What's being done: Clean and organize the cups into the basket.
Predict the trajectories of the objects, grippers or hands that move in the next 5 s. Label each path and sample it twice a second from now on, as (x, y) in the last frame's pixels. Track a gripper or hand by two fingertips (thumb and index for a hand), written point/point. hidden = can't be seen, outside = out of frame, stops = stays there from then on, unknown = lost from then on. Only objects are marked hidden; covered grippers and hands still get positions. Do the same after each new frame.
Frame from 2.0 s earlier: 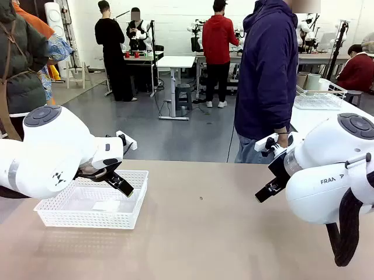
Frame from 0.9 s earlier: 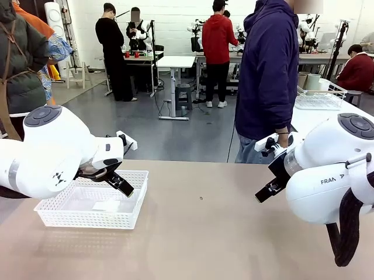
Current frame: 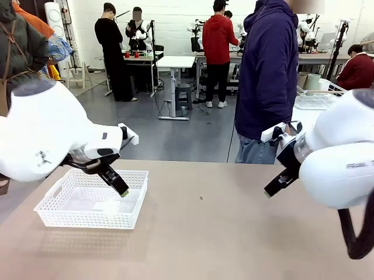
brown cup: (302, 82) (302, 82) (303, 81) (307, 75) (314, 65) (318, 66) (321, 65) (318, 69) (315, 74) (314, 78) (312, 111)
blue towel: hidden hidden hidden (345, 114) (327, 75) (329, 80) (326, 84) (329, 84) (327, 86) (320, 91) (317, 95)
hand on the left: (291, 135)/(289, 143) (313, 81)/(318, 80) outside (349, 85)/(352, 89) (327, 58)/(332, 61) (325, 66)/(334, 72) (325, 65)/(331, 65) (323, 62)/(328, 64) (324, 61)/(330, 64) (328, 63)/(334, 64) (323, 92)/(331, 94)
hand on the right: outside outside outside (306, 65)/(313, 66) (311, 58)/(318, 55) (313, 59)/(319, 60) (314, 60)/(320, 58) outside outside outside outside
robot's left gripper: (126, 195)/(109, 179) (101, 182)/(85, 162) (107, 185)/(90, 167) (87, 135)/(78, 144) (34, 122)/(33, 146) outside outside stops
robot's right gripper: (287, 180)/(267, 194) (330, 166)/(309, 191) (333, 167)/(312, 191) (343, 162)/(333, 164) outside outside outside stops

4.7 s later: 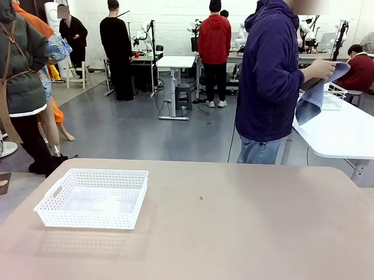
brown cup: (313, 80) (311, 132) (309, 184) (288, 199) stops
blue towel: (317, 93) (316, 97) (316, 101) (316, 101) (312, 101) (305, 99) (298, 94) (300, 93) (303, 92) (307, 90) (305, 94)
hand on the left: (329, 63)/(336, 64) (319, 111)/(328, 114) (310, 159)/(320, 163) (294, 173)/(286, 191) (311, 114)/(312, 122) (315, 75)/(322, 79) (306, 70)/(313, 74) (307, 70)/(314, 73) (310, 72)/(317, 73) (316, 72)/(323, 76) (314, 75)/(321, 78)
hand on the right: outside outside (316, 82)/(320, 92) (317, 83)/(321, 93) (312, 78)/(317, 81) (304, 72)/(310, 72) (297, 69)/(304, 69) (297, 69)/(303, 70) (295, 72)/(300, 73) (302, 71)/(308, 72) outside
robot's left gripper: outside outside outside outside outside outside (6, 138)/outside (7, 151)/outside (7, 151)/outside (14, 153)/outside (20, 164)/outside
robot's right gripper: outside outside outside outside outside outside outside outside outside (354, 214)/outside (336, 216)/(357, 234)

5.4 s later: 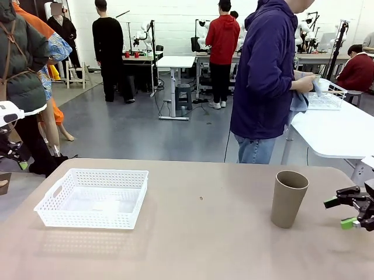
blue towel: (301, 97) (304, 98) (314, 91) (323, 86) (321, 81) (318, 81) (317, 76) stops
hand on the left: (311, 76)/(316, 77) (311, 74)/(316, 73) (314, 73)/(319, 72) (314, 61)/(328, 68) (318, 61)/(329, 63) (320, 68)/(334, 66) (320, 66)/(334, 64) (319, 66)/(333, 65) (319, 66)/(332, 67) (318, 66)/(331, 68) (321, 67)/(336, 67)
robot's left gripper: (23, 168)/outside (26, 170)/outside (25, 170)/outside (29, 167)/(0, 164) (43, 169)/(15, 165) (59, 174)/(32, 170) (61, 178)/(34, 174) (61, 178)/(34, 174) (61, 181)/(34, 177) (61, 191)/(35, 188) (63, 195)/(39, 194)
robot's right gripper: (326, 207)/(342, 226) (324, 205)/(336, 224) (323, 204)/(336, 223) (318, 202)/(330, 222) (311, 201)/(322, 220) (300, 197)/(310, 215) (292, 199)/(301, 217) (292, 199)/(301, 217) (286, 198)/(295, 216) (279, 196)/(289, 213) (277, 197)/(286, 214)

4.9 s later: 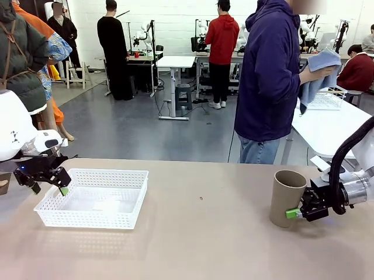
white plastic basket: (93, 198) (93, 198) (93, 198) (89, 199) (95, 198) (113, 196) (135, 194) (158, 192) (170, 197) stops
brown cup: (286, 198) (285, 197) (284, 197) (284, 197) (282, 188) (281, 165) (283, 140) (286, 116) (290, 108) (291, 107) (273, 108)
blue towel: (317, 76) (317, 78) (316, 82) (313, 79) (314, 78) (316, 79) (321, 80) (326, 82) (322, 84) (321, 85) (318, 88)
hand on the left: (321, 66)/(336, 67) (320, 67)/(334, 66) (319, 72)/(334, 72) (315, 71)/(328, 74) (316, 70)/(329, 71) (317, 70)/(330, 72) (319, 69)/(330, 73) (320, 68)/(330, 73) (318, 67)/(326, 71) stops
robot's left gripper: (64, 195)/(39, 193) (58, 198)/(44, 197) (56, 200)/(45, 199) (51, 201)/(50, 201) (55, 200)/(53, 200) (73, 201)/(71, 200) (95, 196)/(93, 196) (117, 194)/(115, 194) (131, 199)/(129, 199) stops
robot's right gripper: (277, 197)/(286, 214) (276, 205)/(276, 206) (275, 201)/(280, 210) (274, 201)/(280, 211) (273, 193)/(281, 207) (273, 161)/(277, 175) (277, 137)/(278, 150) (279, 121)/(279, 132) (283, 112)/(282, 123) (283, 112)/(282, 123) (277, 115)/(277, 127)

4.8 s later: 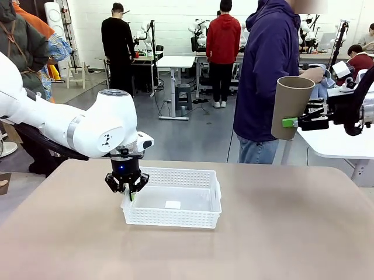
brown cup: (291, 107) (247, 108) (216, 135) (196, 154) (195, 157) (194, 162) (192, 176) (192, 188) (192, 192) (191, 196) (190, 199)
blue towel: (321, 85) (313, 93) (314, 95) (314, 95) (314, 95) (313, 95) (312, 94) (313, 93) hidden hidden hidden
hand on the left: (317, 68)/(324, 71) outside outside (316, 74)/(323, 78) outside outside outside outside outside outside outside
robot's right gripper: (283, 112)/(282, 123) (246, 114)/(245, 126) (217, 143)/(217, 154) (198, 157)/(201, 168) (199, 159)/(202, 171) (199, 160)/(202, 172) (195, 179)/(198, 193) (198, 186)/(198, 200) (197, 191)/(197, 206) (196, 195)/(196, 209) (196, 196)/(196, 212)

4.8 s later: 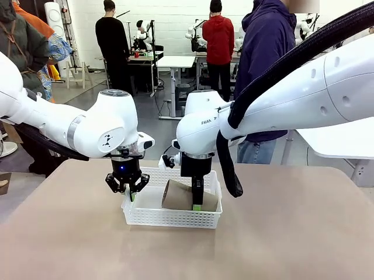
light green cup: hidden hidden hidden hidden hidden hidden hidden (311, 79) (316, 122) (275, 181) (270, 194)
hand on the left: outside outside outside outside outside (323, 65)/(333, 61) (326, 67)/(335, 64) (328, 69)/(337, 68) (322, 107)/(329, 113) (283, 155)/(277, 168) (283, 167)/(273, 178)
robot's right gripper: (196, 197)/(196, 211) (196, 195)/(197, 211) (196, 190)/(198, 207) (207, 157)/(210, 173) (239, 158)/(242, 174) (253, 163)/(256, 179) (250, 162)/(254, 178) (261, 155)/(268, 172) (305, 153)/(315, 169) (349, 155)/(357, 170) (363, 149)/(371, 164)

